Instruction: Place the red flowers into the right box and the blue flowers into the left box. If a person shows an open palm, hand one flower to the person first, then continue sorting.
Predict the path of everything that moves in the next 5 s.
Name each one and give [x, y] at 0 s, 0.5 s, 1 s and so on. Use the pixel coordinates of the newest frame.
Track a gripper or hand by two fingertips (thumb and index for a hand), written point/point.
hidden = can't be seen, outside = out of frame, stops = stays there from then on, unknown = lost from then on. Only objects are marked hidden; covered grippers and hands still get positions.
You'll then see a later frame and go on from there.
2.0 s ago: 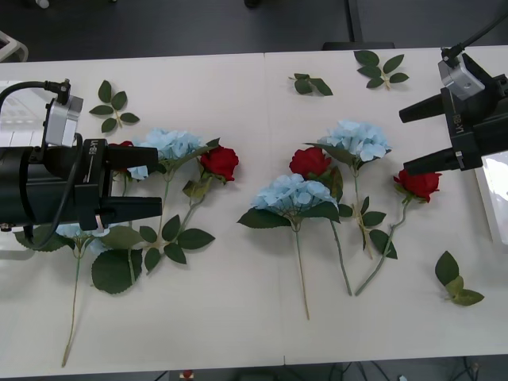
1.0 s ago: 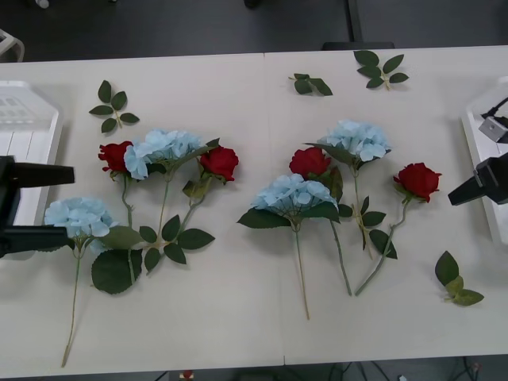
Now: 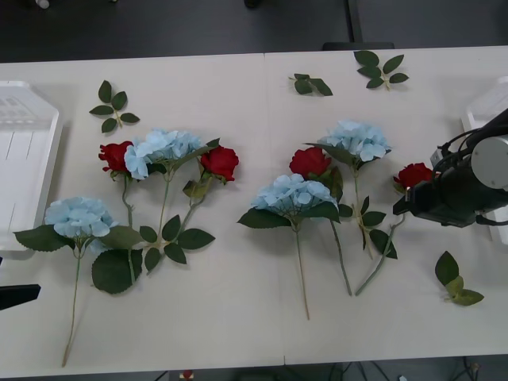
red rose: [403, 216] [403, 216] [403, 216] [403, 216] [405, 209] [441, 139] [494, 90] [497, 106] [501, 121] [503, 131] hidden
blue hydrangea: [79, 258] [79, 258] [79, 258] [79, 258] [81, 257] [83, 255] [86, 253] hidden hidden hidden [8, 146]
robot's left gripper: [35, 290]/[2, 264] [63, 282]/[25, 263] [83, 279]/[48, 262] [95, 277]/[61, 261] [103, 272]/[71, 257] [86, 264]/[84, 263] [86, 260]/[86, 260] outside outside outside outside
robot's right gripper: [397, 210]/[439, 221] [382, 208]/[421, 221] [380, 203]/[419, 216] [395, 207]/[410, 212] [404, 204]/[404, 205] [444, 117]/[445, 117] outside outside outside [453, 140]/[496, 123] [387, 179]/[425, 171]

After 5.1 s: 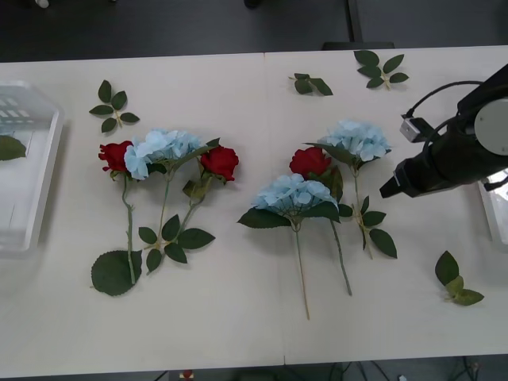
blue hydrangea: [354, 170] [354, 170] [354, 170] [354, 171] [334, 141] [299, 93] [264, 44] [240, 46] [216, 49] stops
robot's left gripper: outside [4, 152]/outside [92, 189]/[49, 190] [122, 195]/[82, 192] [141, 189]/[102, 184] [142, 190]/[104, 186] [142, 190]/[104, 185] [140, 192]/[101, 179] [146, 187]/[109, 186] [224, 167]/[191, 164] [245, 153]/[212, 150]
robot's right gripper: [385, 192]/[422, 185] [353, 194]/[392, 187] [343, 194]/[382, 186] [358, 190]/[364, 189] [364, 174]/[364, 174] [330, 121]/[330, 121] [270, 72]/[270, 72] [221, 89]/[221, 89] [219, 91]/[219, 91] stops

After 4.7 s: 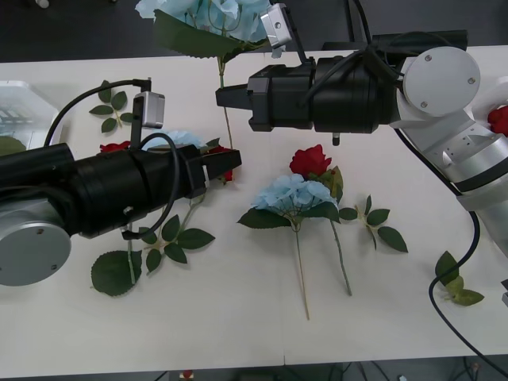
blue hydrangea: [214, 48] [214, 48] [198, 52] [182, 57] [126, 60] hidden hidden [3, 178] [2, 177] hidden hidden
red rose: [324, 203] [324, 203] [324, 203] [324, 203] [324, 203] [324, 203] [324, 203] [324, 203] [324, 203] [324, 203] [334, 177]
hand on the left: outside outside outside outside outside outside outside outside [271, 39]/[281, 73] [245, 57]/[254, 94] [229, 69]/[238, 106]
hand on the right: outside outside outside outside outside outside outside outside [502, 3]/[503, 11] [493, 4]/[491, 13] [486, 7]/[482, 15]
robot's left gripper: [237, 155]/[202, 153] [239, 154]/[218, 151] [229, 152]/[229, 152] [228, 151]/[228, 151] [111, 139]/[110, 139] outside outside outside outside [42, 173]/outside [42, 172]/outside
robot's right gripper: [217, 93]/[217, 93] [217, 93]/[217, 93] [216, 92]/[216, 92] [210, 92]/[222, 86] [202, 94]/[228, 82] [273, 163]/[299, 144] [351, 186]/[378, 157] [355, 219]/[387, 192] [342, 229]/[379, 208] [319, 230]/[356, 213] [327, 226]/[341, 220]

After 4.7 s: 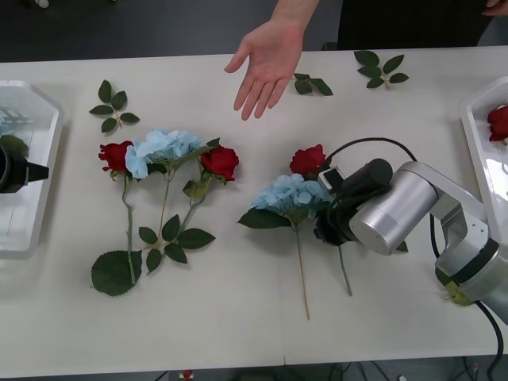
red rose: [324, 203] [341, 159] [358, 115] [371, 79] hidden hidden hidden [358, 18] [417, 17] [412, 21] [408, 25]
blue hydrangea: [294, 226] [295, 222] [297, 218] stops
hand on the left: [227, 70]/[236, 109] [231, 68]/[239, 103] [234, 66]/[243, 98] [237, 64]/[246, 94] outside outside outside [369, 3]/[366, 14] [421, 4]/[427, 8] [422, 3]/[421, 7] [423, 3]/[416, 7]
hand on the right: [487, 5]/[483, 13] [485, 8]/[482, 17] [483, 11]/[480, 20] [482, 13]/[479, 22] outside outside outside outside outside outside outside
robot's left gripper: [42, 172]/outside [42, 172]/outside [42, 172]/outside [42, 172]/outside [42, 172]/outside [42, 172]/outside [42, 172]/outside [42, 172]/outside [42, 172]/outside [49, 184]/outside [96, 182]/[51, 172]
robot's right gripper: [318, 231]/[351, 217] [334, 223]/[335, 223] [346, 179]/[347, 179] [364, 84]/[364, 84] outside outside outside outside [284, 121]/[309, 104] [338, 204]/[369, 180] [342, 232]/[379, 208]

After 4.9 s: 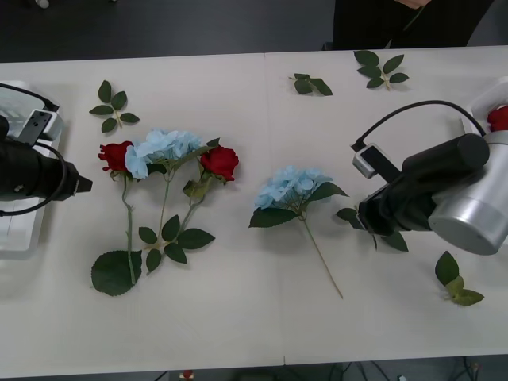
red rose: [408, 25] hidden hidden hidden [494, 10] [484, 10] [470, 11] [436, 8] hidden hidden hidden
blue hydrangea: [298, 214] [298, 214] [298, 214] [298, 214] [298, 214] [300, 194] [303, 168] [271, 108] [250, 71] [257, 79] [283, 109]
red rose: [122, 195] [122, 195] [122, 195] [122, 195] [122, 195] [116, 189] [107, 181] [128, 143] [175, 94] [196, 76] [199, 75]
robot's left gripper: [89, 184]/[43, 174] [125, 181]/[84, 170] [130, 187]/[91, 179] [143, 190]/[105, 184] [137, 189]/[112, 186] [125, 188]/[125, 188] [112, 177]/[112, 177] [128, 137]/[128, 137] [200, 65]/[200, 65] [206, 65]/[206, 65] [207, 65]/[207, 65]
robot's right gripper: [352, 223]/[389, 196] [307, 244]/[344, 223] [300, 241]/[336, 223] [300, 239]/[338, 224] [291, 240]/[329, 226] [303, 233]/[315, 229] [303, 208]/[303, 208] [278, 133]/[279, 133] [235, 85]/[236, 85] [237, 92]/[237, 92] [317, 149]/[317, 148]

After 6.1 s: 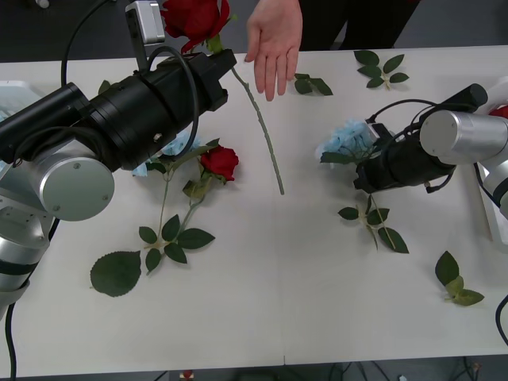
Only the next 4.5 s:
red rose: hidden hidden [412, 2] [411, 2] hidden [411, 3] [405, 5] [400, 4] hidden hidden
blue hydrangea: [362, 168] [361, 169] [358, 168] [357, 164] [384, 64] [337, 11] hidden hidden hidden hidden
hand on the left: [247, 60]/[260, 91] [243, 65]/[258, 95] [240, 68]/[255, 96] [239, 67]/[254, 95] [239, 67]/[254, 94] [303, 14]/[296, 26] outside outside outside outside
robot's right gripper: [355, 184]/[367, 182] [352, 184]/[370, 181] [357, 182]/[364, 181] [362, 180]/[362, 180] [385, 78]/[386, 78] outside outside outside outside [292, 14]/[304, 2]

